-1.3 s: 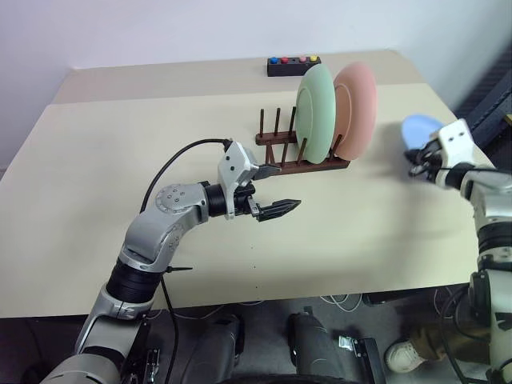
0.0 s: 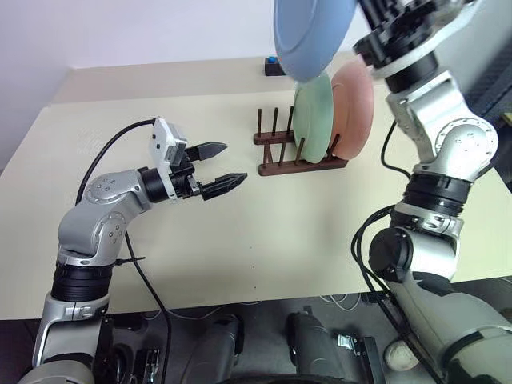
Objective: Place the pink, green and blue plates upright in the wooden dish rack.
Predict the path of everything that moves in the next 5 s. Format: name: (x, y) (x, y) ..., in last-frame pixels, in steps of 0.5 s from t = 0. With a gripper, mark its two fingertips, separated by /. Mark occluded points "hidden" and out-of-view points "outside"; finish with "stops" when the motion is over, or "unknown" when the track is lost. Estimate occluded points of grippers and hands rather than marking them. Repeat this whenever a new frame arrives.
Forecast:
blue plate: (315, 12) (288, 50) (278, 73) (276, 90) (275, 102) (276, 107) (276, 112) (277, 116) (279, 116) stops
left gripper: (227, 146)/(248, 174) (228, 145)/(249, 174) (228, 146)/(249, 174) (228, 146)/(248, 173) (228, 146)/(248, 173) (229, 145)/(249, 173) (229, 144)/(250, 173) (230, 143)/(251, 172) (219, 137)/(240, 165) (206, 130)/(225, 156) (194, 126)/(212, 153)
right gripper: (350, 0)/(355, 0) (305, 27)/(309, 26) (284, 53)/(287, 51) (278, 73)/(281, 71) (273, 82)/(276, 80) (272, 77)/(281, 74) (274, 69)/(292, 64) (276, 60)/(304, 53) (297, 99)/(322, 80) (318, 157)/(337, 123) (327, 183)/(345, 146)

